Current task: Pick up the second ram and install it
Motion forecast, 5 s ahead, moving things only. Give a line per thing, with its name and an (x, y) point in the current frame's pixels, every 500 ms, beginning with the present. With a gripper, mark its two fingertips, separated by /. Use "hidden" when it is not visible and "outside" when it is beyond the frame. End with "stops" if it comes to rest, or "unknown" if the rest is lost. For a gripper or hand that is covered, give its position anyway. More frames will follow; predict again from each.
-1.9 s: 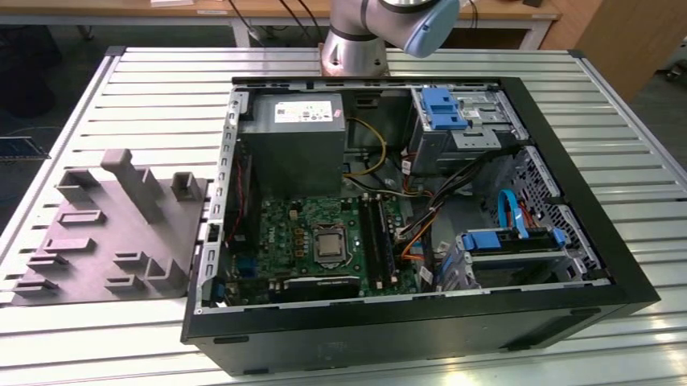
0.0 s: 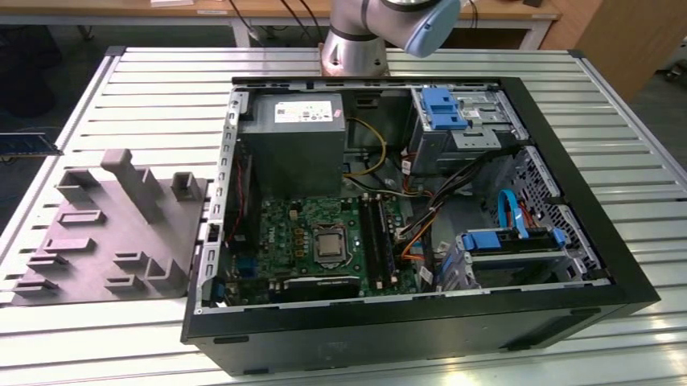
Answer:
blue RAM stick: (0, 146) (9, 145) (18, 145) (27, 145) (43, 145) (62, 144) (83, 144) (100, 144) (118, 143) (138, 143) (157, 142)
gripper: outside outside (1, 156)/(1, 157) (21, 155)/(20, 157) (38, 155)/(38, 156) (57, 154)/(56, 155) (75, 154)/(74, 155) (93, 153)/(92, 154) (112, 153)/(111, 154) (132, 152)/(132, 153) (152, 151)/(152, 153)

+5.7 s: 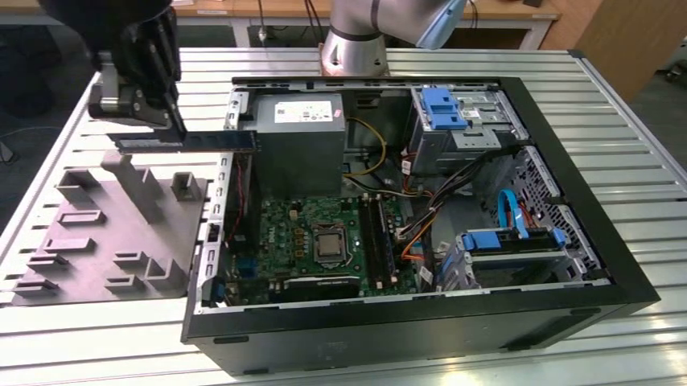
blue RAM stick: (185, 142) (207, 142) (226, 142) (248, 142) (269, 141) (289, 140) (308, 140) (326, 140) (334, 141) stops
gripper: (180, 151)/(180, 152) (200, 150)/(200, 151) (220, 150)/(219, 151) (238, 149)/(238, 150) (259, 149)/(259, 150) (279, 148)/(279, 149) (299, 148)/(299, 149) (318, 147)/(318, 148) (329, 147)/(329, 148) stops

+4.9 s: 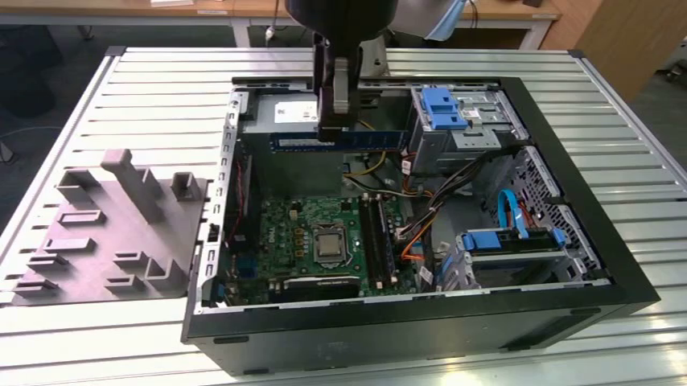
blue RAM stick: (338, 142) (338, 148) (338, 153) (337, 159) (336, 164) (336, 169) (336, 175) (336, 180) stops
gripper: (330, 147)/(330, 149) (330, 153)/(330, 154) (330, 159)/(330, 160) (330, 164)/(330, 165) (330, 170)/(330, 171) (330, 175)/(330, 176) (330, 180)/(330, 181) (330, 185)/(330, 186) stops

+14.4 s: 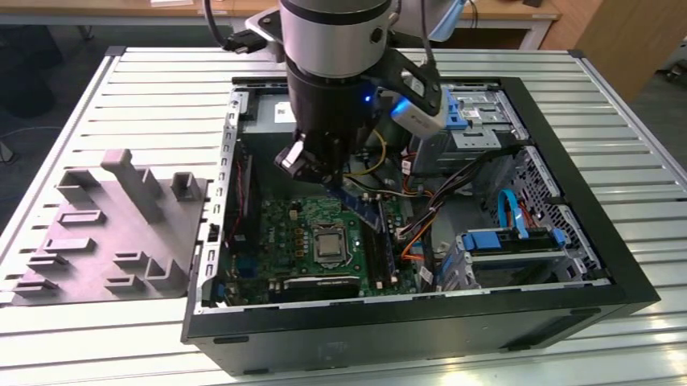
gripper: (334, 192)/(333, 192) (335, 192)/(334, 193) (336, 192)/(335, 193) (338, 193)/(337, 194) (338, 194)/(337, 194) (339, 194)/(338, 195) (340, 195)/(339, 195) (340, 196)/(339, 196) (341, 197)/(340, 197) (342, 197)/(341, 197) (348, 198)/(347, 198)

